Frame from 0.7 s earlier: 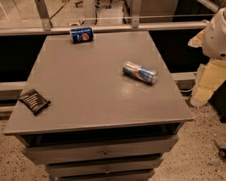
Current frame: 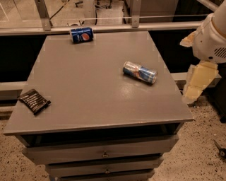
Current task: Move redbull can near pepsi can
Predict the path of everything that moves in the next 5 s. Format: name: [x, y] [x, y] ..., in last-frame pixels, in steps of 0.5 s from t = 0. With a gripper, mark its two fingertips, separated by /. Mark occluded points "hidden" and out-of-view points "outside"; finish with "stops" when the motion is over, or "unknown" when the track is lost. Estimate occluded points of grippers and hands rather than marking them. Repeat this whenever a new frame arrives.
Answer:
silver and blue Red Bull can: [140, 73] [140, 73] [140, 73] [140, 72] [139, 68] [138, 63] [137, 55] [132, 47] [121, 42] [112, 40] [107, 41]
robot gripper with yellow fingers: [187, 101]/[181, 43] [170, 96]/[168, 48] [153, 91]/[154, 52] [142, 85]/[145, 55] [139, 79]/[142, 57] [138, 72]/[141, 56] [137, 64]/[140, 48] [132, 56]/[135, 40] [120, 50]/[124, 36] [111, 47]/[115, 35] [105, 47]/[110, 35]

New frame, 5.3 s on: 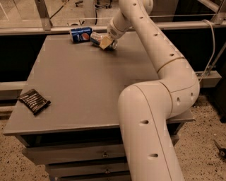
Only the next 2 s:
robot gripper with yellow fingers: [102, 48]/[106, 36] [99, 49]/[106, 33] [99, 51]/[108, 28] [115, 49]/[125, 23] [131, 48]/[142, 18]

